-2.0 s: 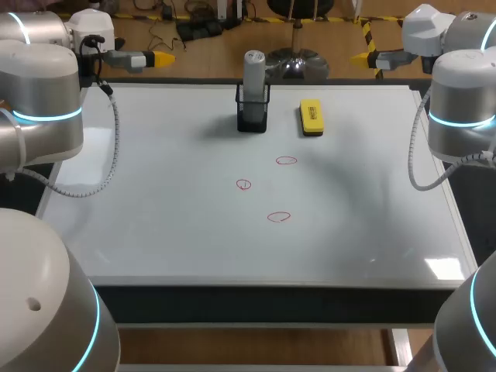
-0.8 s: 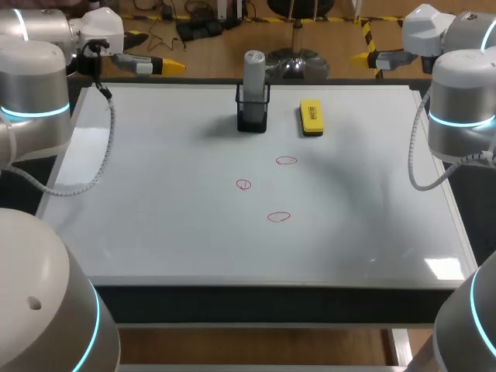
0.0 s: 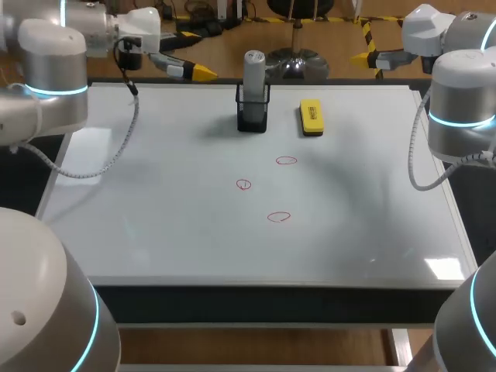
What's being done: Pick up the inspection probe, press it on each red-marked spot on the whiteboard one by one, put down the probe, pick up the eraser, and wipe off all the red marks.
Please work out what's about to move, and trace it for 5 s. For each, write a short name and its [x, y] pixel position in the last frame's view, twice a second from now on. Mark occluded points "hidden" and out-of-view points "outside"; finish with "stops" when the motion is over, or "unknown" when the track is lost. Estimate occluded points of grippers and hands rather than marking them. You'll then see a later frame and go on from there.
gray cylindrical inspection probe: [253, 88] [253, 88] [253, 88] [253, 88] [253, 88] [253, 83] [253, 70] [251, 51] [239, 33] [207, 31] [166, 45]
robot's left gripper: [208, 54] [229, 57] [250, 64] [260, 68] [260, 69] [261, 69] [261, 54] [259, 34] [248, 13] [211, 10] [169, 27]

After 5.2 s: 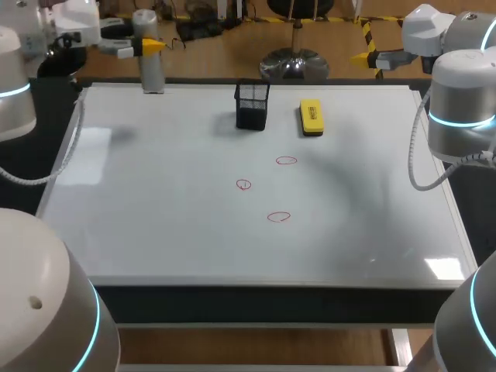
gray cylindrical inspection probe: [150, 51] [134, 63] stops
robot's left gripper: [154, 33] [138, 44] stops
robot's right gripper: [376, 42] [376, 42] [376, 42] [361, 56] [358, 67] [352, 79] [351, 81] [354, 76] [345, 87] [331, 97] [323, 109]

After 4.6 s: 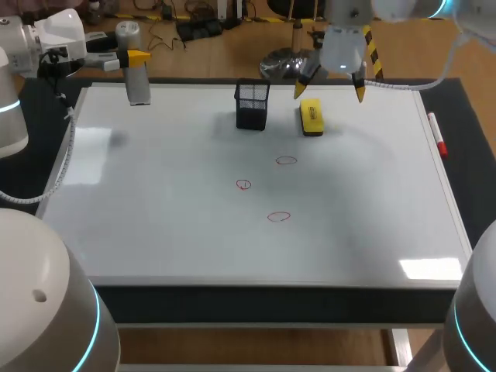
yellow whiteboard eraser: [312, 117] [312, 117] [312, 117] [312, 117] [313, 117] [325, 114] [357, 108] [391, 120] [409, 129] stops
robot's right gripper: [329, 100] [322, 110] [317, 112] [316, 113] [315, 115] [325, 112] [360, 106] [396, 119] [412, 130] stops

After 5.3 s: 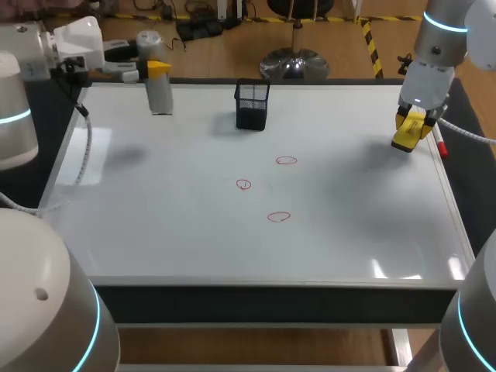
gray cylindrical inspection probe: [156, 73] [193, 98] [220, 126] [234, 140] [241, 148] [242, 151] [242, 153] [240, 152] [233, 148] [226, 145] [200, 148]
robot's left gripper: [161, 55] [198, 78] [226, 107] [241, 124] [248, 131] [249, 136] [249, 137] [248, 137] [248, 137] [239, 129] [212, 131]

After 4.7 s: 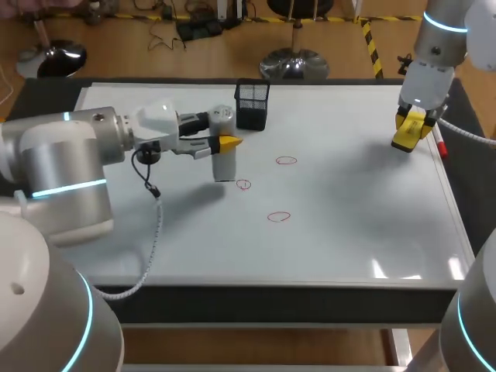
gray cylindrical inspection probe: [223, 143] [185, 152] [147, 160] [118, 167] stops
yellow whiteboard eraser: [410, 132] [410, 132] [410, 132] [410, 132] [410, 132] [377, 143] [340, 156] [291, 173] [253, 182] [233, 183] [238, 182]
robot's left gripper: [230, 127] [196, 135] [151, 143] [121, 148] [117, 149] stops
robot's right gripper: [412, 130] [412, 130] [412, 130] [412, 130] [412, 130] [389, 139] [343, 155] [292, 173] [251, 180] [232, 180] [236, 181]

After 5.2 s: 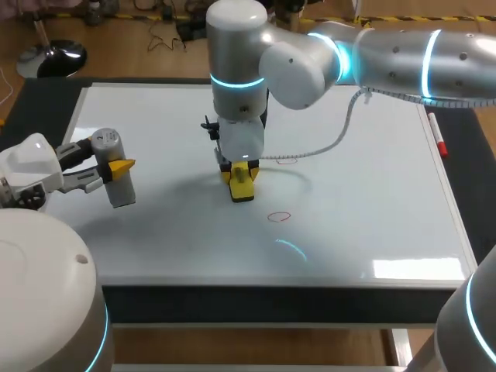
gray cylindrical inspection probe: [114, 167] [114, 167] [114, 167] [114, 167] [114, 167] [114, 167] [114, 167] [144, 156] [189, 137] [235, 127] [266, 125]
yellow whiteboard eraser: [241, 180] [257, 173] [270, 161] [317, 150] [369, 148] [400, 151] [407, 153] stops
robot's left gripper: [117, 149] [117, 149] [117, 149] [117, 149] [117, 149] [117, 149] [117, 149] [148, 138] [195, 120] [242, 109] [280, 108]
robot's right gripper: [241, 179] [257, 172] [271, 160] [318, 146] [375, 144] [406, 152] stops

